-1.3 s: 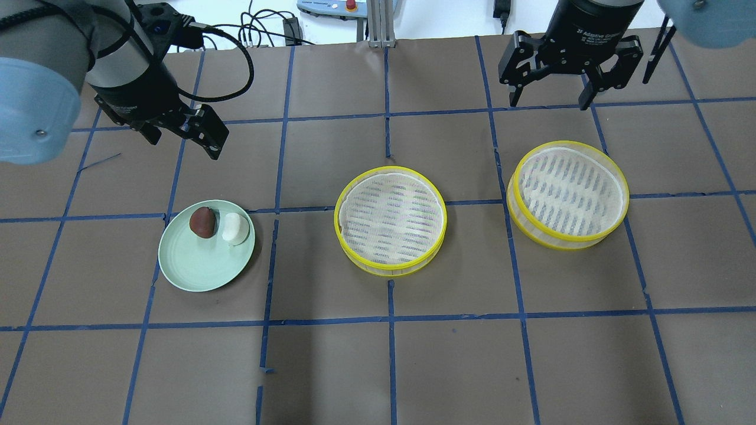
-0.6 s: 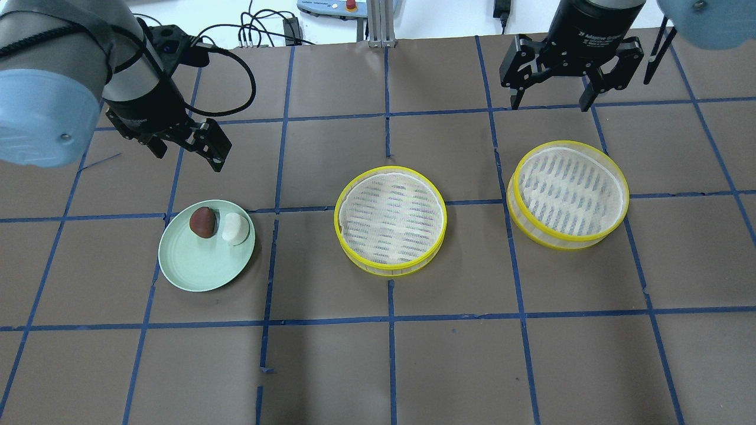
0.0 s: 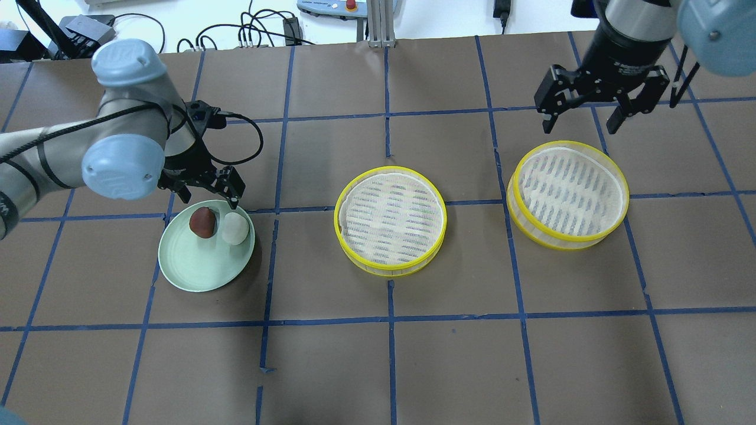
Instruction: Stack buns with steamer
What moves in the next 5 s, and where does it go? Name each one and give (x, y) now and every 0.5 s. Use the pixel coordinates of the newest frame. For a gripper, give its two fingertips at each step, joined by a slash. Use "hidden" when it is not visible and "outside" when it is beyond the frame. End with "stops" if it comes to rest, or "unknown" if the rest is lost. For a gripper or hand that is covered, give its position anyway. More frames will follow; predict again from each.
white bun: (235, 228) (235, 228) (235, 228) (235, 228) (239, 222) (300, 206) (343, 209) (374, 213) (370, 215) hidden hidden
yellow-rimmed steamer tray: (568, 195) (568, 195) (568, 195) (568, 195) (567, 191) (574, 180) (574, 173) (564, 167) (522, 166) (478, 173) (435, 188)
robot's left gripper: (192, 204)/(236, 209) (206, 227)/(248, 227) (214, 234)/(254, 233) (228, 241)/(246, 241) (237, 230)/(240, 229) (298, 212)/(300, 212) (367, 221)/(378, 219) (358, 208)/(399, 203) (262, 179)/(307, 183) (203, 209)/(244, 215) (186, 231)/(223, 234)
robot's right gripper: (549, 131)/(608, 132) (605, 170)/(653, 170) (606, 179)/(644, 179) (602, 187)/(632, 187) (614, 189)/(617, 189) (620, 178)/(624, 178) (626, 162)/(630, 162) (620, 162)/(624, 162) (552, 158)/(556, 158) (464, 168)/(468, 168) (446, 190)/(450, 190)

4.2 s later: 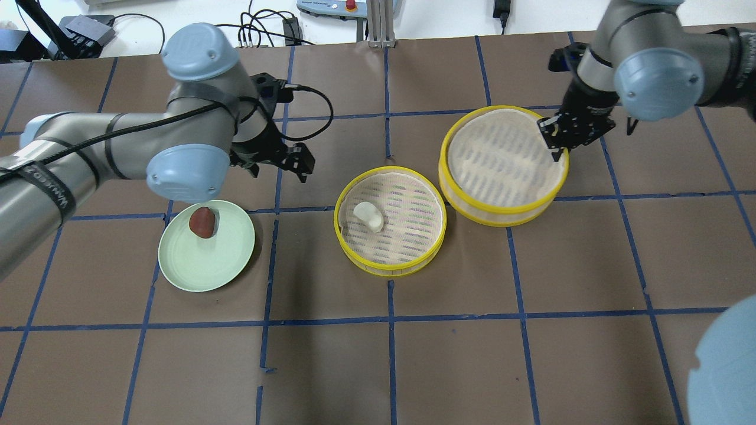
brown bun: (203, 222) (203, 219) (202, 215) (198, 205) (201, 188) (228, 176) (285, 183) (357, 199) (421, 224) stops
yellow-rimmed steamer tray: (503, 165) (459, 180) (416, 194) (392, 203) stops
robot's left gripper: (230, 195)/(273, 200) (191, 220)/(231, 224) (193, 236)/(217, 238) (193, 214)/(197, 215) (189, 200)/(193, 201) (219, 187)/(223, 187) (283, 178)/(287, 177) (341, 186)/(348, 185) (335, 190)/(371, 185) (244, 157)/(295, 160) (128, 165)/(191, 167)
robot's right gripper: (511, 160)/(515, 160) (448, 179)/(452, 179) (446, 195)/(450, 194) (446, 200)/(450, 200) (444, 202)/(448, 201) (439, 203)/(452, 202) (436, 179)/(480, 177) (487, 146)/(546, 149) (510, 148)/(573, 148) (511, 147)/(573, 145) (514, 130)/(577, 128)

